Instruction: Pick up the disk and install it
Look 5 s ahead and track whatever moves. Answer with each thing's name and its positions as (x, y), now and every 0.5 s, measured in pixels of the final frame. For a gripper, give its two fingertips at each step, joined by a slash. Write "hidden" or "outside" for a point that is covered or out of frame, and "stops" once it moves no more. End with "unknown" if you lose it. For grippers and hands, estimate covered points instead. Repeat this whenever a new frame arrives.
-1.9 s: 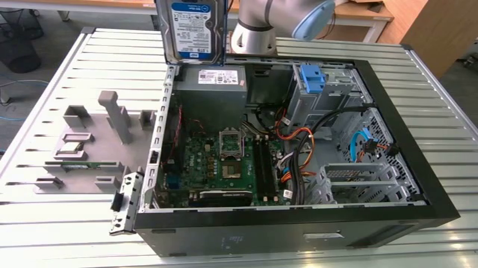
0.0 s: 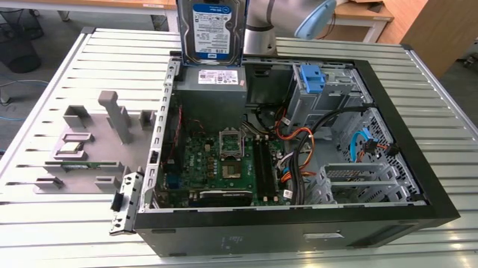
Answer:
hard disk in blue caddy: (211, 23) (212, 23) (212, 23) (213, 23) (216, 23) (219, 23) (222, 23) (226, 23) (229, 24) (233, 24) (236, 24)
gripper: outside/(211, 2) outside/(211, 2) outside/(211, 2) outside/(212, 2) outside/(215, 2) outside/(219, 2) outside/(223, 3) outside/(227, 3) outside/(230, 3) outside/(234, 3) outside/(237, 4)

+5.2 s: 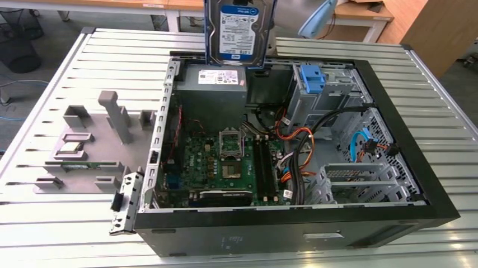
hard disk in blue caddy: (238, 25) (239, 25) (241, 25) (243, 25) (244, 25) (246, 26) (247, 26) (248, 28) (248, 29) stops
gripper: outside/(239, 4) outside/(241, 4) outside/(242, 4) outside/(242, 4) outside/(247, 4) outside/(249, 4) outside/(249, 5) outside/(249, 7) outside/(249, 8) stops

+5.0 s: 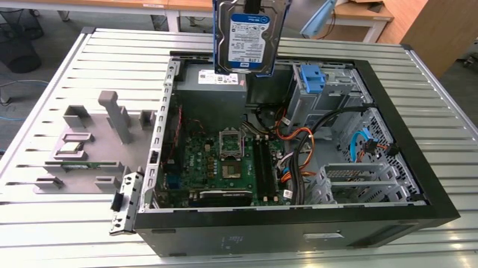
hard disk in blue caddy: (249, 33) (249, 34) (249, 35) (249, 36) (249, 38) (249, 39) (250, 40) (250, 42) (250, 43) stops
gripper: (249, 3)/(250, 12) (249, 4)/(250, 13) (250, 5)/(250, 14) (250, 7)/(250, 16) (250, 8)/(250, 17) (250, 9)/(251, 18) (250, 10)/(251, 20) (251, 12)/(251, 21) (251, 13)/(251, 22) stops

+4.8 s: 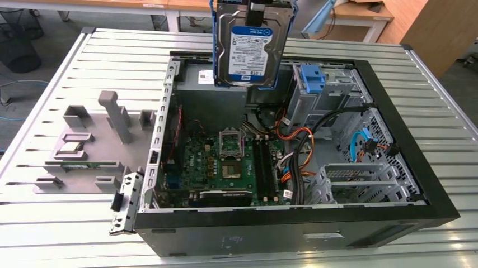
hard disk in blue caddy: (250, 45) (250, 46) (250, 47) (250, 47) (250, 48) (251, 51) (251, 53) (252, 56) (252, 60) (253, 62) (253, 65)
gripper: (251, 15)/(252, 25) (251, 16)/(252, 26) (251, 16)/(252, 26) (251, 16)/(252, 26) (251, 17)/(252, 27) (252, 20)/(253, 30) (252, 22)/(253, 33) (253, 25)/(253, 36) (253, 28)/(254, 39) (254, 31)/(254, 42) (254, 34)/(255, 45)

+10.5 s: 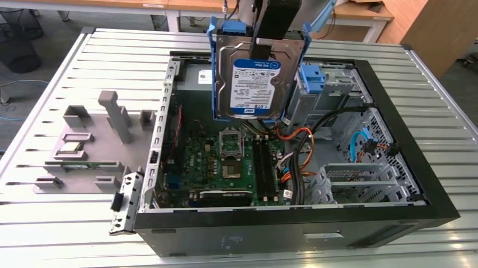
hard disk in blue caddy: (255, 78) (256, 78) (258, 78) (262, 78) (266, 79) (269, 80) (273, 83) (278, 86) (282, 89) (289, 91) (300, 92)
gripper: (256, 45)/(257, 57) (256, 45)/(258, 58) (259, 45)/(260, 58) (263, 45)/(265, 58) (268, 45)/(269, 58) (270, 48)/(272, 60) (273, 53)/(275, 66) (275, 57)/(277, 71) (280, 57)/(282, 71) (292, 58)/(294, 71) (303, 59)/(307, 73)

